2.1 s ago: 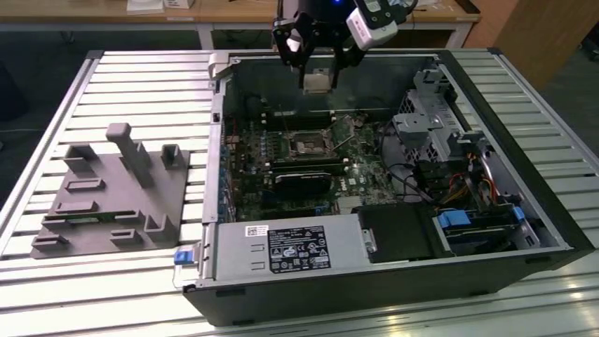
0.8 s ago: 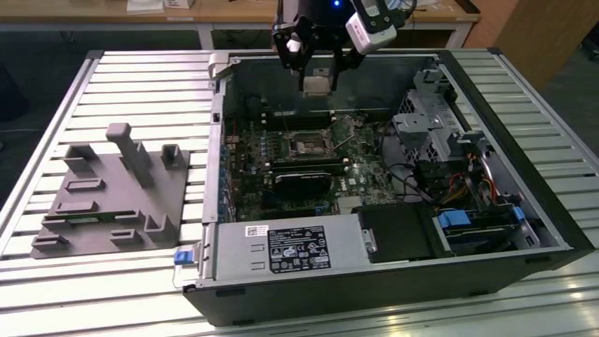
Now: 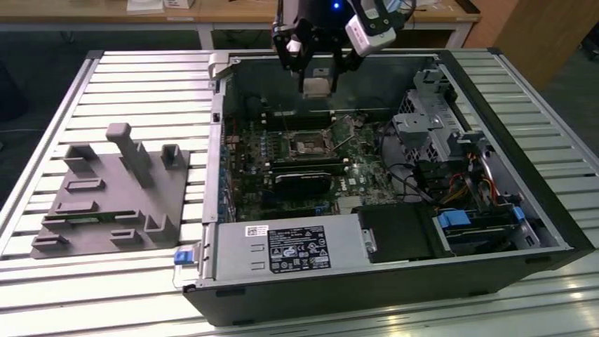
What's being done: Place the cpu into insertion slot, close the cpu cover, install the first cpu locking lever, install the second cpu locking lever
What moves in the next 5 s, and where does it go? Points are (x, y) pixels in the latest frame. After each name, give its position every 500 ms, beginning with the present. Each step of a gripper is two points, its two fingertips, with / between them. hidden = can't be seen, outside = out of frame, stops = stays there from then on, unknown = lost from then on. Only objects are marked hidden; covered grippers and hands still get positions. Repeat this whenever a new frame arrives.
silver CPU chip: (316, 87) (316, 89) (316, 90) (316, 92) (316, 95) (316, 99) (315, 102) (315, 106) (314, 108) stops
gripper: (330, 97)/(303, 97) (329, 98)/(303, 99) (329, 100)/(303, 100) (329, 101)/(303, 102) (329, 104)/(303, 104) (328, 107)/(303, 108) (328, 111)/(303, 111) (327, 113)/(302, 114) (327, 116)/(302, 116) stops

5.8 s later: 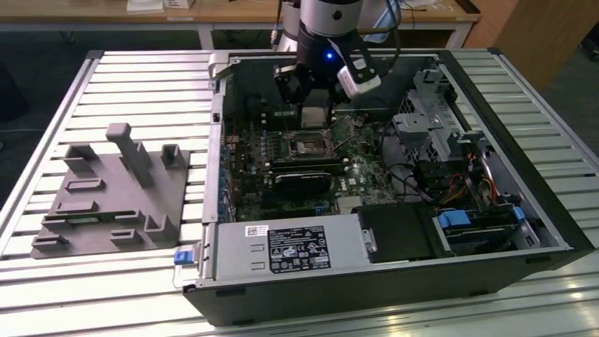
silver CPU chip: (314, 116) (314, 118) (314, 120) (313, 122) (312, 124) (312, 125) stops
gripper: (326, 123)/(302, 124) (325, 125)/(301, 126) (325, 127)/(301, 128) (325, 129)/(301, 130) (324, 132)/(301, 133) (324, 133)/(301, 134) stops

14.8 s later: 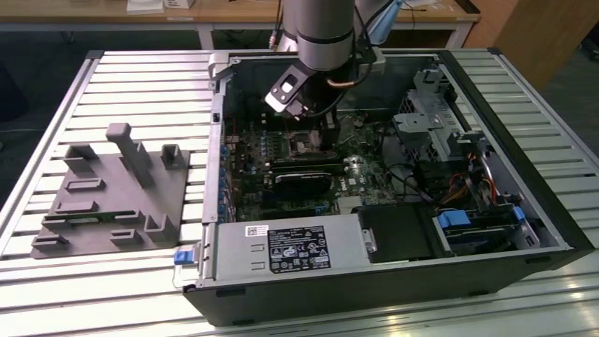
silver CPU chip: (319, 137) (316, 138) (313, 139) (310, 139) (308, 139) stops
gripper: (326, 154)/(322, 137) (323, 155)/(319, 138) (320, 155)/(316, 138) (317, 155)/(313, 139) (315, 156)/(311, 139) stops

